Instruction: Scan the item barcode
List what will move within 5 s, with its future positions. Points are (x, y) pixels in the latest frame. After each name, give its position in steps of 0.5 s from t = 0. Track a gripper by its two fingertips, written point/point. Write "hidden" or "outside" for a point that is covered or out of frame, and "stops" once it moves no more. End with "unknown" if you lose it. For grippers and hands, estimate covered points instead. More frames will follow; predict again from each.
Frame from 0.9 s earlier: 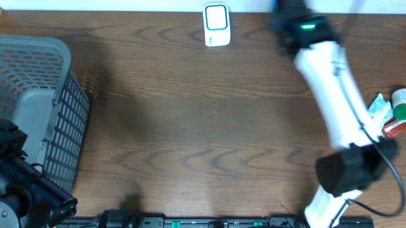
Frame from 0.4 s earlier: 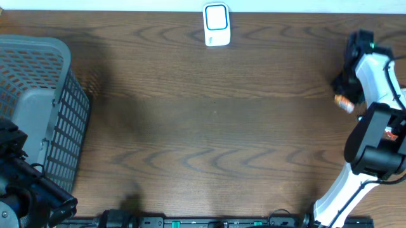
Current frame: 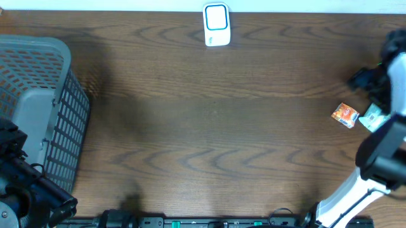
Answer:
robot's left gripper: outside outside outside outside outside outside outside outside outside outside/(32, 104) (63, 139)/(95, 126)
robot's right gripper: (358, 88)/(383, 110) (401, 90)/outside outside outside (381, 214)/outside (320, 127)/(364, 125) (302, 123)/(336, 124) (297, 128)/(329, 130) stops

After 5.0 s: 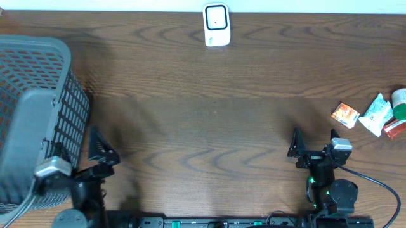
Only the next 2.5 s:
robot's left gripper: (63, 139)/(95, 126) (94, 136)/(122, 126) stops

